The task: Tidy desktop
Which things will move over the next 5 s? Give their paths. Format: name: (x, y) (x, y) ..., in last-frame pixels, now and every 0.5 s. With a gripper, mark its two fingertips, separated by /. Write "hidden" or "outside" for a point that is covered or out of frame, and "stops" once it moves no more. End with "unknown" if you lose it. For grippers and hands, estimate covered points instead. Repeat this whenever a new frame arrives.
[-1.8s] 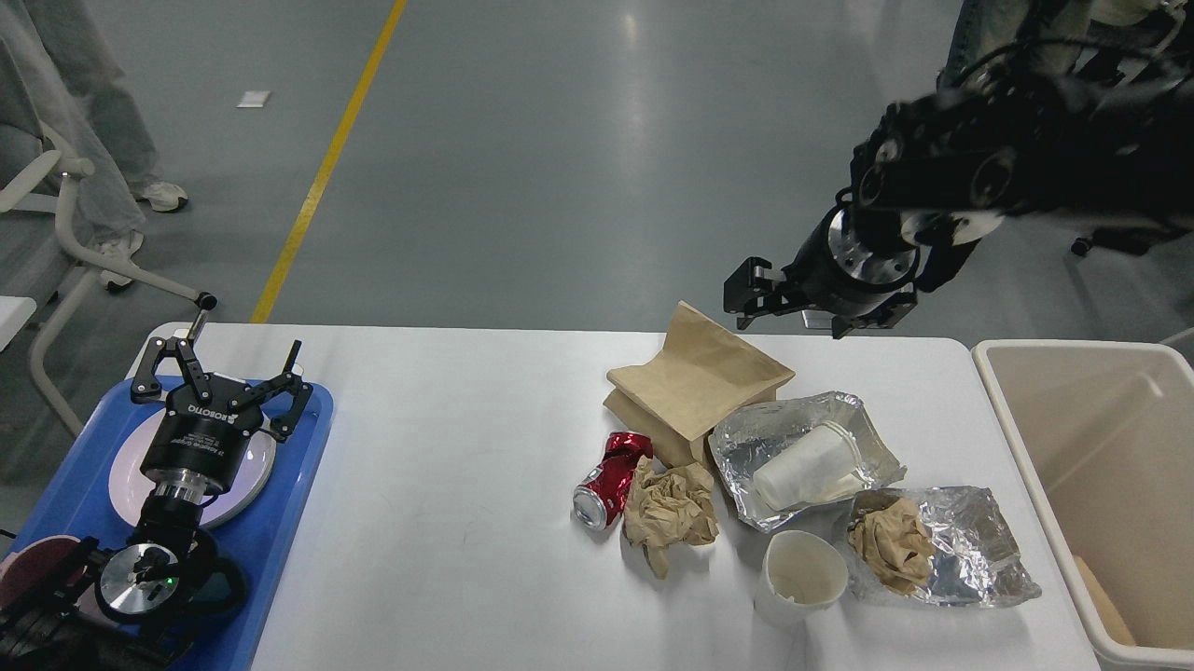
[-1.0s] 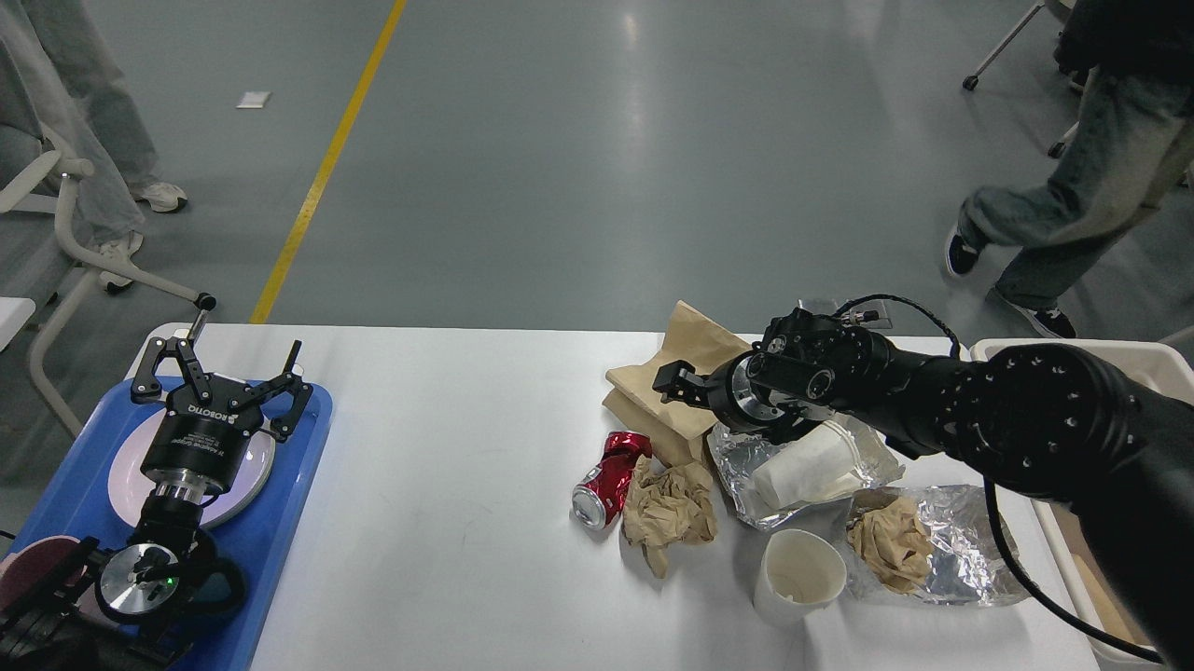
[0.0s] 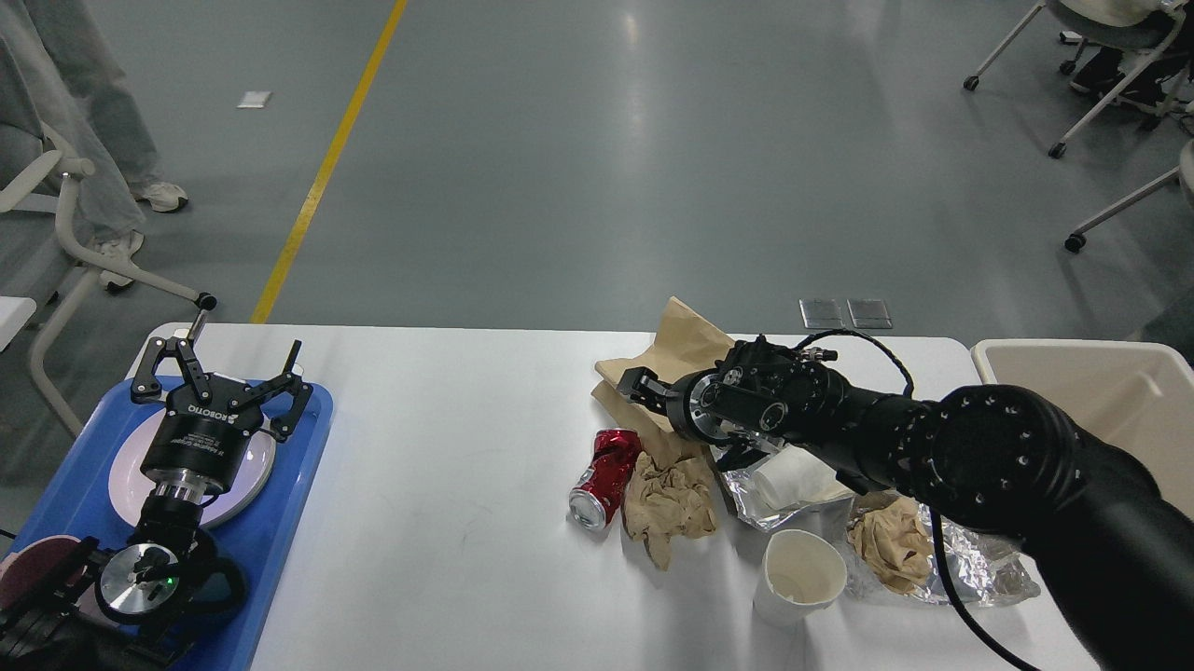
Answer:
brown paper bag: (683, 378) (667, 376) (668, 348) (746, 269) (1004, 294) (1120, 313) (1183, 475) (1171, 534) (1161, 539) (1147, 568) (1138, 582)
robot's right gripper: (650, 404)/(671, 416) (660, 422)/(660, 422) (659, 388)/(659, 388) (749, 284)/(749, 284) (1039, 322)/(1039, 322) (1165, 348)/(1165, 348) outside outside (1163, 586)/outside (1136, 543)/outside (1133, 520)/outside

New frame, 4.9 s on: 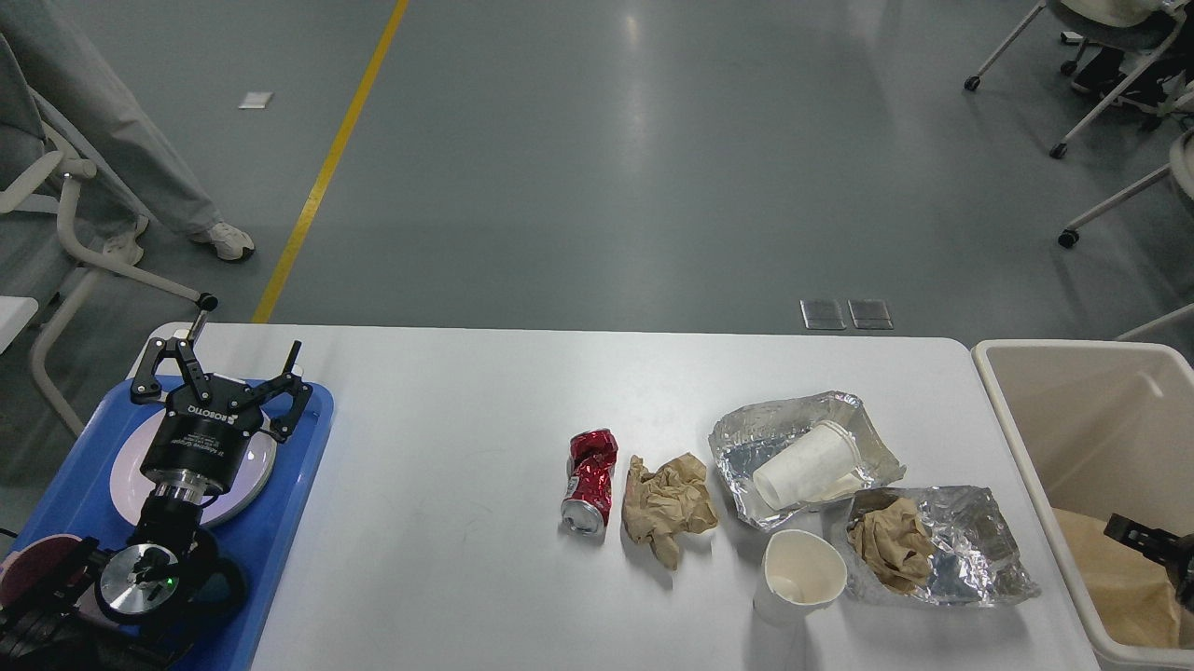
white paper cup: (800, 576) (800, 576) (800, 576) (800, 576) (800, 576) (800, 576) (800, 576) (808, 586) (885, 546) (994, 487) (1110, 472)
robot's right gripper: (1137, 533)/outside (1064, 482)/(1166, 494) (971, 453)/(1079, 448) (860, 433)/(973, 421) (736, 538)/(824, 522) (708, 584)/(784, 568) (773, 593)/(773, 593) (773, 600)/(773, 600) (804, 560)/(804, 560) (946, 467)/(946, 467) (1067, 445)/(1067, 445)

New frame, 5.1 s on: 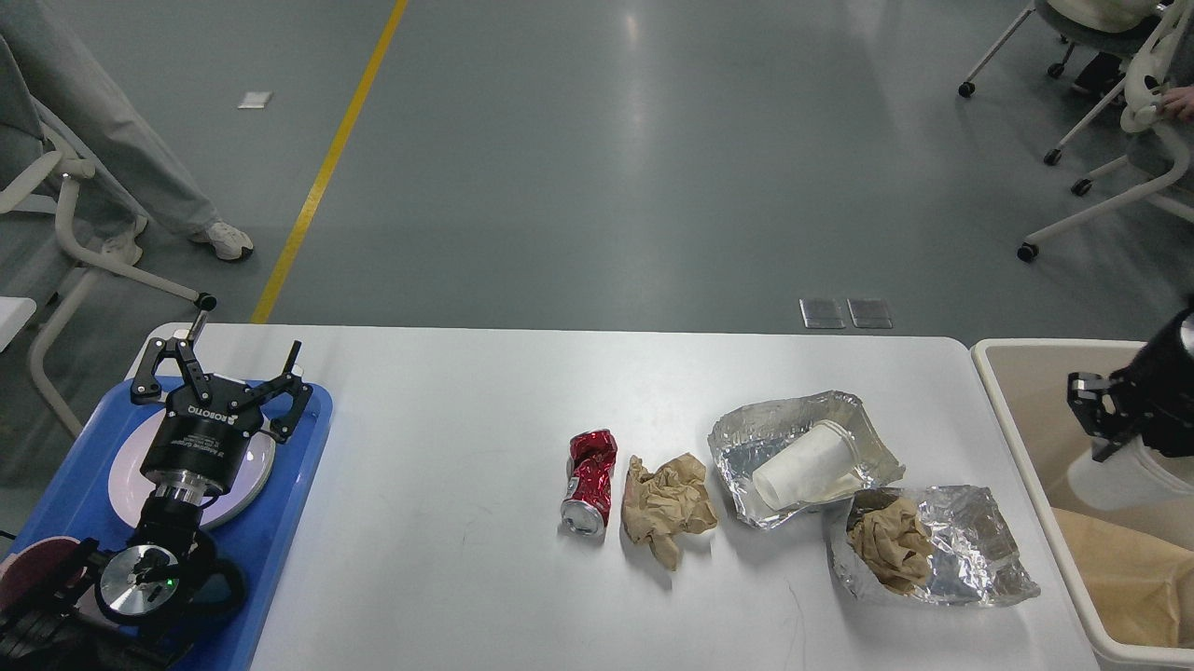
white paper cup: (1132, 472) (1192, 553) (1183, 592) (1175, 598) (1171, 597) (1165, 601) (1125, 608) stops
robot's right gripper: (1104, 456)/(1104, 456) (1167, 535)/(1167, 535) (1164, 557)/(1164, 557) (1122, 534)/outside (1125, 532)/outside (1154, 461)/outside (1111, 401)/outside (968, 413)/(1078, 388) (900, 442)/(1002, 417) (785, 526)/(869, 514) (783, 554)/(860, 545)

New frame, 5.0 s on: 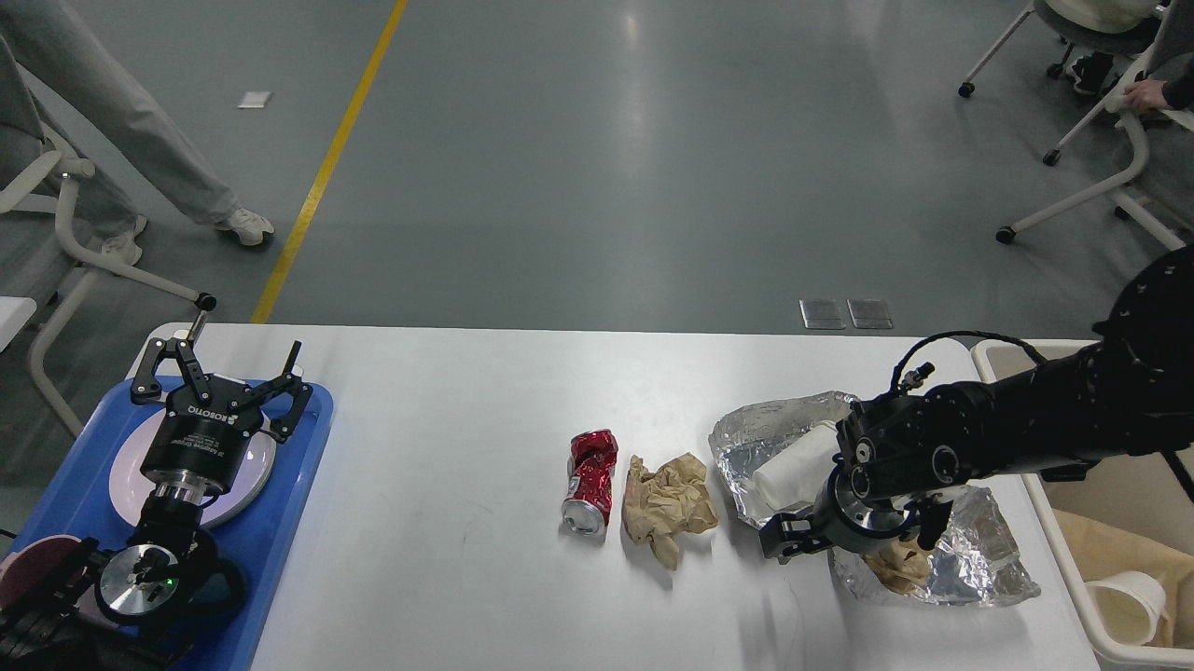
crumpled foil tray: (935, 548) (936, 550) (939, 558) (947, 581) (978, 565) (1080, 475) (1136, 448) (1179, 470) (1172, 513) (1140, 553) (1125, 542)
crumpled brown paper wad: (892, 544) (904, 552) (916, 561) (932, 582) (972, 567) (1086, 466) (1145, 445) (1180, 469) hidden hidden hidden
robot's right gripper: (782, 554)/(860, 545) (800, 559)/(864, 553) (842, 569)/(851, 568) (847, 575)/(847, 575) (861, 563)/(861, 563) (938, 462)/(938, 462) (997, 409)/(997, 409) (1079, 403)/(1079, 403) (1104, 477)/(1104, 477) (1103, 518)/(1103, 518) (1061, 502)/(1148, 515)

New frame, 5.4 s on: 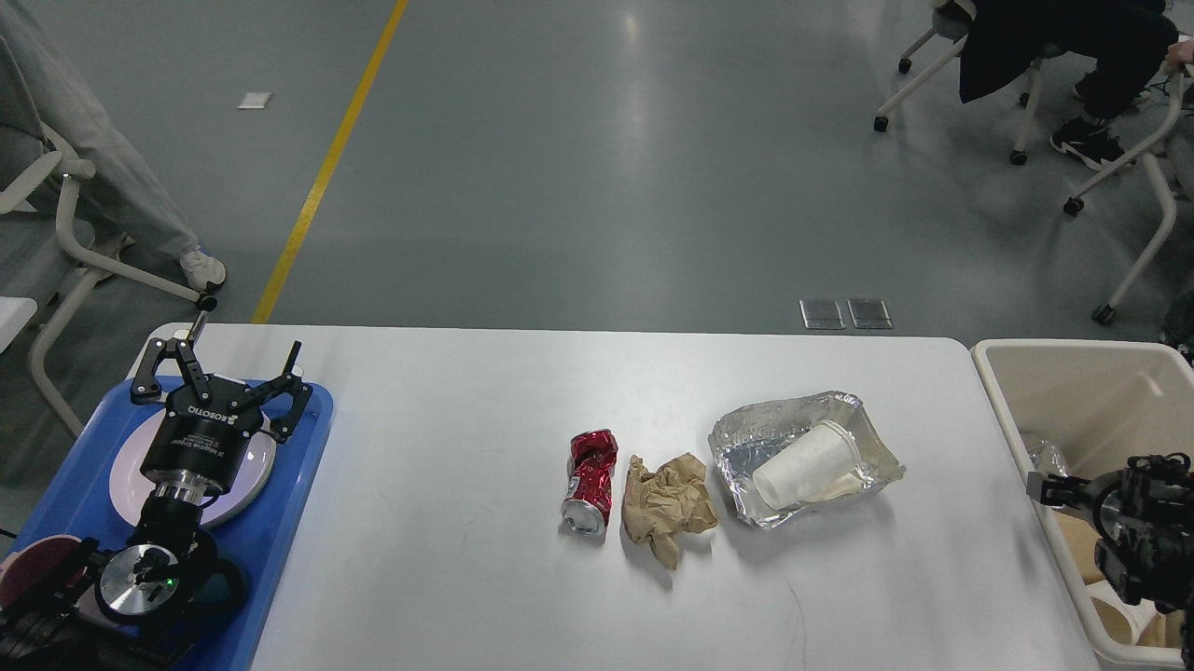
robot's right gripper: (1059, 479)/(1145, 493) (1034, 451)/(1125, 460) (922, 427)/(1023, 408) (842, 407)/(941, 388) (749, 445)/(834, 432) (714, 463)/(790, 481) (772, 452)/(821, 515) (800, 482)/(841, 537) (817, 498)/(832, 517) (820, 501)/(833, 516) (826, 514)/(826, 514)

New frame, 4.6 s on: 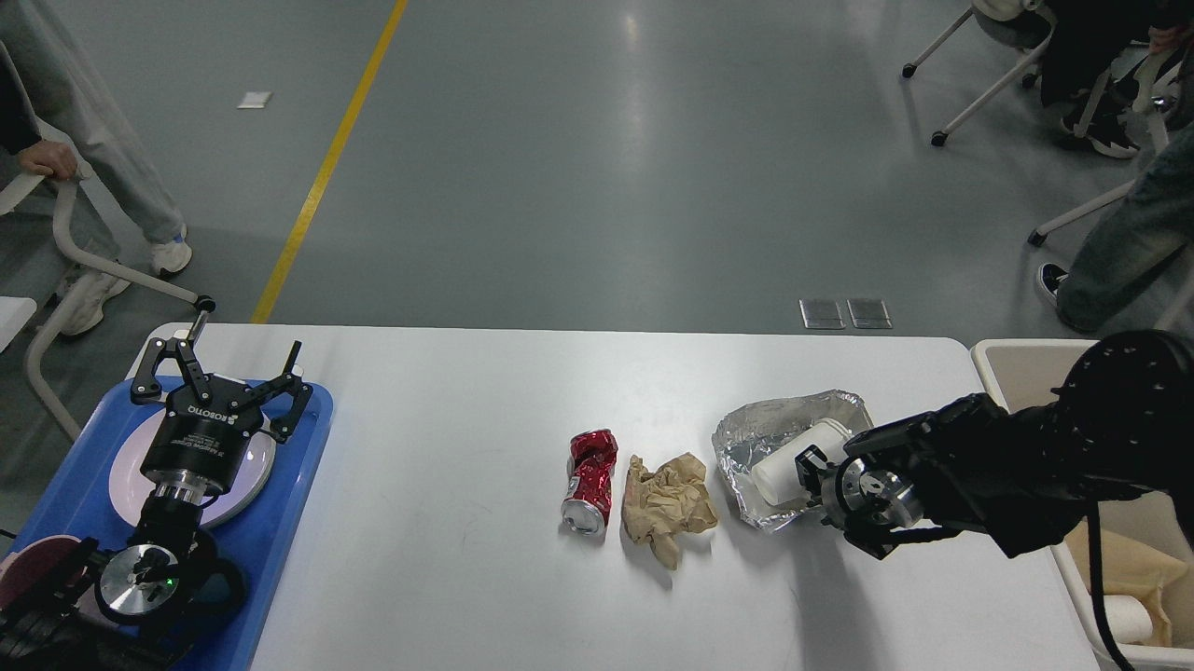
aluminium foil tray: (798, 458) (790, 472) (787, 463) (860, 403) (996, 413) (1165, 463) (1182, 506) (1154, 525) (1120, 544) (1066, 491) (1054, 490)
white paper cup: (802, 462) (794, 480) (793, 471) (865, 401) (996, 413) (1168, 461) (1166, 513) (1138, 533) (1108, 548) hidden hidden
robot's right gripper: (823, 502)/(832, 514) (825, 516)/(825, 516) (831, 505)/(831, 505) (915, 445)/(915, 445) (1032, 462)/(1032, 462) outside outside outside outside outside (1088, 486)/(1190, 516)

